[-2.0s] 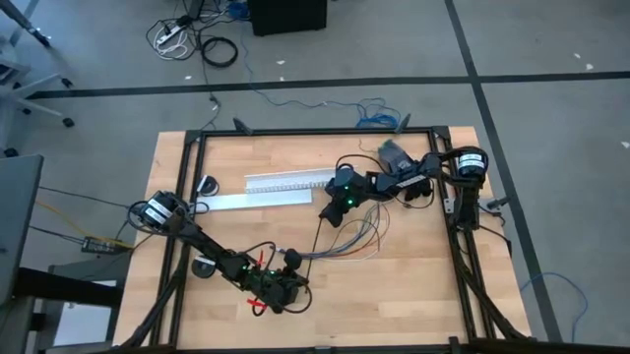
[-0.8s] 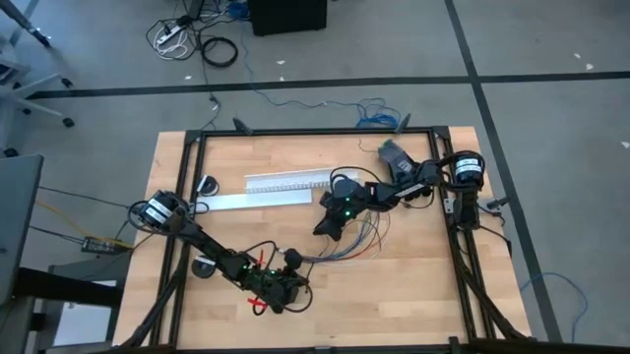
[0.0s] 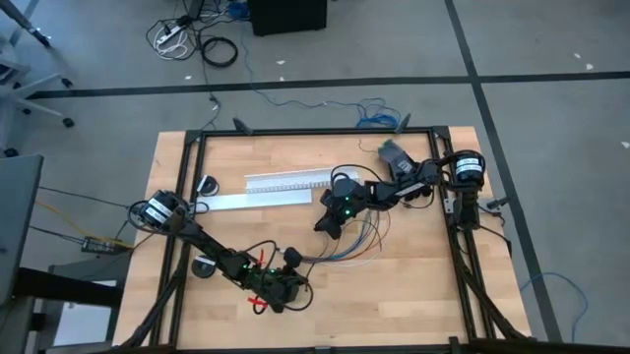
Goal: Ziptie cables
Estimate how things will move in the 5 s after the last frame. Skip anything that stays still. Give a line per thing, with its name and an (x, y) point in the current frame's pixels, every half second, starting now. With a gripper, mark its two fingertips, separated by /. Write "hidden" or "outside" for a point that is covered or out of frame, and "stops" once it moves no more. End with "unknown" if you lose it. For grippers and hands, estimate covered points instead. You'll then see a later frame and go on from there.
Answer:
black zip tie: (316, 259) (315, 259) (313, 258) (312, 255) (311, 252) (312, 251) (311, 248) (308, 237) (311, 233) (316, 236) (321, 240)
robot's left gripper: (306, 280)/(306, 280) (306, 278)/(306, 278) (306, 275)/(306, 275) (309, 269)/(309, 269) (311, 263)/(311, 263) (311, 263)/(311, 263) (312, 261)/(312, 261) (311, 262)/(311, 262) (314, 264)/(314, 264) (318, 265)/(318, 265) (323, 266)/(323, 266)

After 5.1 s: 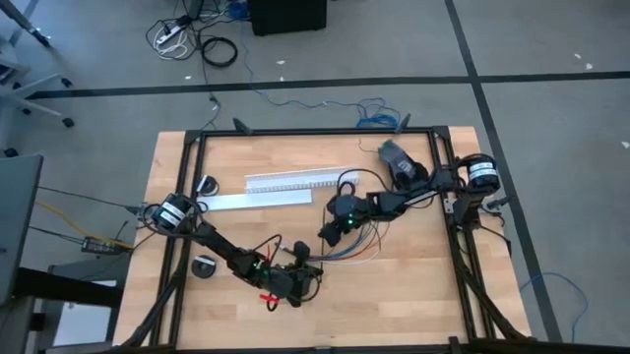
robot's right gripper: (317, 236)/(324, 230) (322, 238)/(330, 231) (321, 225)/(328, 219) (322, 216)/(328, 208) (324, 211)/(330, 205) (322, 217)/(328, 211) (326, 216)/(331, 210) (331, 216)/(335, 211) (332, 210)/(337, 205) (326, 212)/(332, 205) (324, 214)/(329, 208)

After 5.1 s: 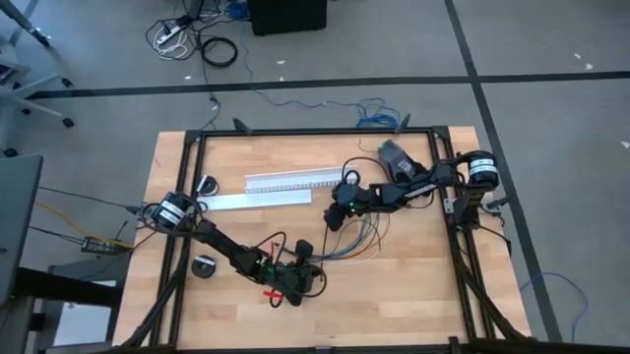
robot's left gripper: (320, 272)/(320, 272) (320, 272)/(320, 272) (321, 270)/(321, 270) (321, 269)/(321, 269) (321, 269)/(321, 269) (324, 268)/(324, 268) (324, 267)/(324, 267) (330, 263)/(330, 263) (332, 260)/(332, 260) (333, 256)/(333, 256) (333, 263)/(333, 263)
robot's right gripper: (324, 215)/(330, 209) (320, 217)/(324, 211) (319, 227)/(322, 220) (326, 230)/(329, 224) (338, 226)/(337, 222) (338, 219)/(339, 215) (342, 251)/(340, 245) (338, 263)/(335, 255) (337, 262)/(335, 254) (336, 260)/(334, 252) (340, 268)/(337, 261)

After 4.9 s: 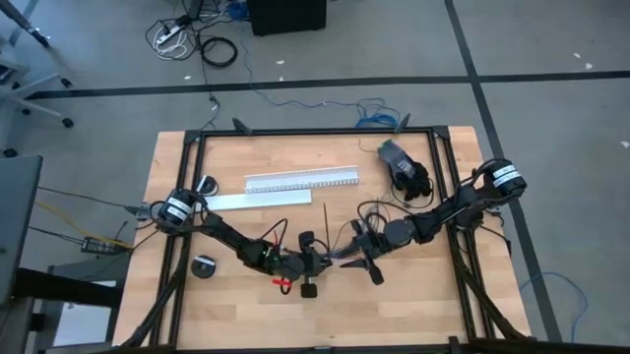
black zip tie: (327, 232) (326, 233) (329, 233) (334, 232) (335, 233) (335, 234) (343, 249) (354, 275) (366, 300) stops
robot's left gripper: (333, 263)/(333, 263) (334, 263)/(334, 263) (336, 259)/(336, 259) (339, 256)/(339, 256) (339, 256)/(339, 256) (336, 256)/(337, 262) (333, 251)/(334, 260) (330, 259)/(330, 268) (333, 272)/(328, 282) (337, 276)/(329, 284) (334, 287)/(325, 293)
robot's right gripper: (340, 267)/(337, 260) (338, 265)/(336, 257) (334, 265)/(332, 257) (334, 262)/(332, 254) (334, 259)/(334, 259) (334, 257)/(334, 257) (335, 263)/(335, 263) (371, 287)/(371, 287) (395, 286)/(395, 286) (380, 283)/(380, 283) (392, 288)/(392, 288)

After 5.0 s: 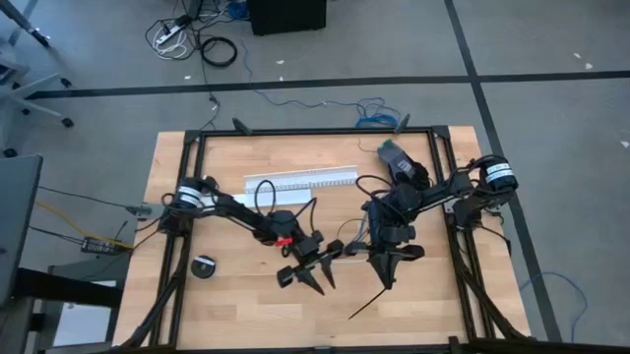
black zip tie: (371, 301) (374, 298) (374, 296) (370, 293) (362, 289) (358, 283) (356, 280) (355, 280) (354, 280) stops
robot's left gripper: (334, 287)/(325, 293) (353, 293)/(343, 298) (342, 303)/(332, 304) (347, 296)/(337, 298) (355, 287)/(346, 290) (357, 284)/(347, 288) (356, 285)/(346, 288) (354, 285)/(350, 287) (353, 286)/(353, 286) stops
robot's right gripper: (392, 288)/(392, 288) (400, 281)/(400, 281) (398, 282)/(398, 282) (395, 279)/(395, 279) (383, 276)/(383, 276) (377, 270)/(377, 270) (374, 268)/(373, 268) (374, 268)/(374, 268) (373, 268)/(373, 268) (372, 267)/(361, 266) (397, 240)/(377, 234)

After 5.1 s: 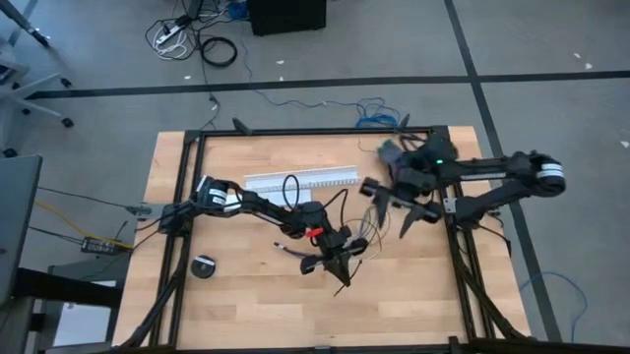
black zip tie: (349, 278) (343, 251) (359, 191) (342, 176) (340, 198) (340, 197) (341, 196) (345, 195) (345, 196) (345, 201) (345, 206)
robot's left gripper: (349, 285)/(349, 285) (345, 255)/(345, 255) (361, 193)/(361, 193) (343, 183)/(343, 183) (342, 199)/(342, 199) (343, 199)/(343, 199) (343, 197)/(343, 197) (346, 199)/(346, 199) (346, 200)/(346, 200) (346, 196)/(346, 200) (348, 192)/(349, 201)
robot's right gripper: (404, 236)/(384, 229) (420, 225)/(404, 215) (415, 220)/(400, 209) (400, 204)/(389, 192) (359, 183)/(356, 172) (349, 191)/(346, 181) (346, 191)/(344, 181) (346, 189)/(344, 180) (344, 185)/(344, 185) (344, 192)/(344, 192) (344, 200)/(344, 200)

